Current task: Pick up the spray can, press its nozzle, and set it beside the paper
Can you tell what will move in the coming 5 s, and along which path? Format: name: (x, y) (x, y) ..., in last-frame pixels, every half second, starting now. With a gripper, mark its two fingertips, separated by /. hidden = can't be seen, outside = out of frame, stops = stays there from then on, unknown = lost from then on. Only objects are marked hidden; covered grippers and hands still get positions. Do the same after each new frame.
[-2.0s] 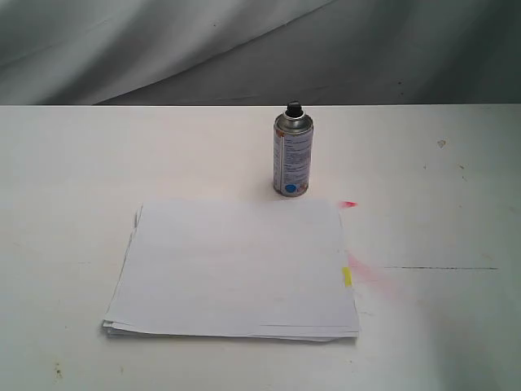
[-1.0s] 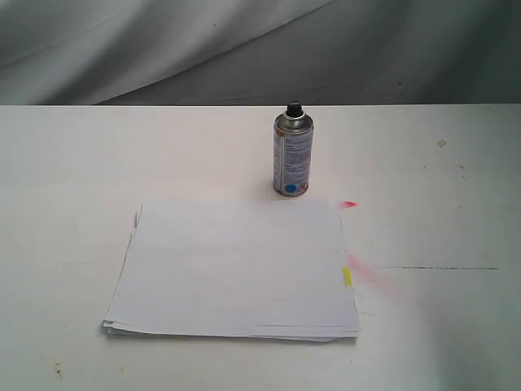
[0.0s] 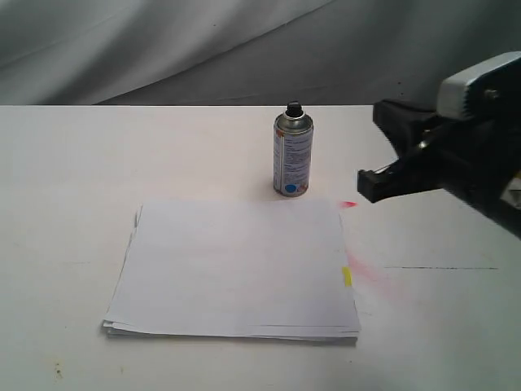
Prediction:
spray can with black nozzle: (292, 152) (292, 152) (292, 152) (292, 152) (292, 152) (292, 152) (292, 152) (293, 152) (314, 120) (326, 118) (327, 142)
right gripper: (378, 110)/(464, 112) (314, 152)/(381, 152) (297, 167)/(355, 159) (283, 178)/(334, 159) (282, 178)/(337, 164) (274, 170)/(328, 159) (266, 161)/(319, 153) (272, 160)/(313, 154) (292, 135)/(336, 127) (307, 137)/(347, 120) (316, 161)/(347, 133)

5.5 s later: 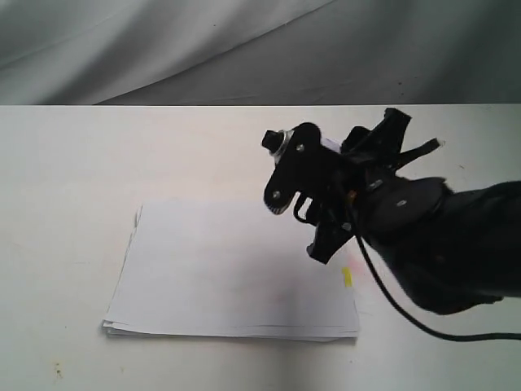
spray can with black nozzle: (329, 165) (324, 179) (320, 194) (317, 202) stops
left gripper: outside outside outside outside outside outside outside (63, 57)/(65, 69) (181, 175)/(181, 183) (190, 177)/(190, 185) (208, 187)/(208, 195)
right gripper: (325, 186)/(347, 147) (319, 198)/(337, 157) (314, 211)/(328, 168) (311, 218)/(322, 174) (311, 218)/(322, 174) stops

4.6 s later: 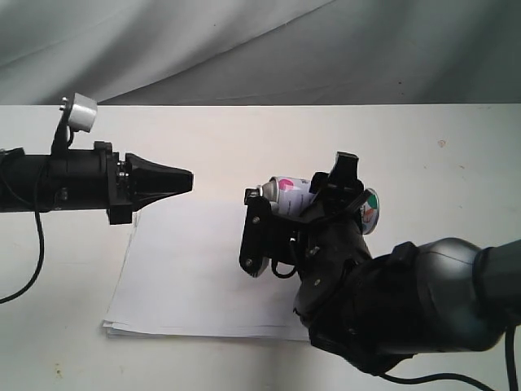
spray can with black nozzle: (317, 202) (317, 202) (317, 202) (317, 202) (318, 202) (326, 204) (335, 205) (339, 207) (338, 207) (318, 207) (321, 187)
left gripper: (192, 178)/(192, 186) (212, 190)/(212, 197) (227, 188)/(226, 196) (232, 196)/(232, 204) (239, 191)/(238, 198) (251, 191)/(250, 199) (262, 192)/(261, 199) (267, 197)/(266, 204) (266, 200)/(266, 207) (223, 200)/(221, 207) (216, 199)/(215, 208)
right gripper: (310, 219)/(318, 175) (310, 219)/(318, 176) (310, 219)/(318, 176) (310, 219)/(318, 176) (312, 219)/(320, 176) (319, 220)/(327, 176) (326, 221)/(335, 177) (329, 223)/(338, 178) (329, 223)/(338, 178) (312, 223)/(320, 179) (314, 205)/(329, 160)

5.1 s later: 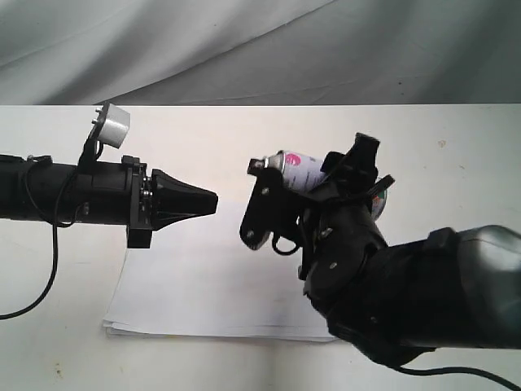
spray can with black nozzle: (322, 182) (350, 86) (407, 65) (408, 72) (395, 90) (387, 114) (379, 138) (378, 161) (378, 177) (375, 188) (374, 189)
left gripper: (217, 199)/(216, 208) (187, 196)/(186, 205) (185, 200)/(185, 209) stops
right gripper: (316, 200)/(333, 156) (323, 122)/(384, 92) (375, 81)/(437, 75) (377, 89)/(437, 82) (365, 107)/(424, 101) (359, 129)/(413, 125) (353, 151)/(403, 148) (352, 171)/(400, 170) (353, 186)/(398, 185) (351, 196)/(396, 194) (350, 191)/(399, 190)

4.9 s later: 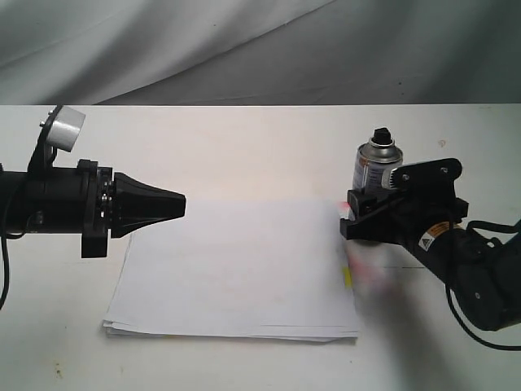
right gripper: (349, 196)/(396, 195) (353, 171)/(413, 173) (387, 133)/(460, 128) outside outside (515, 235)/(519, 238) outside outside outside outside outside

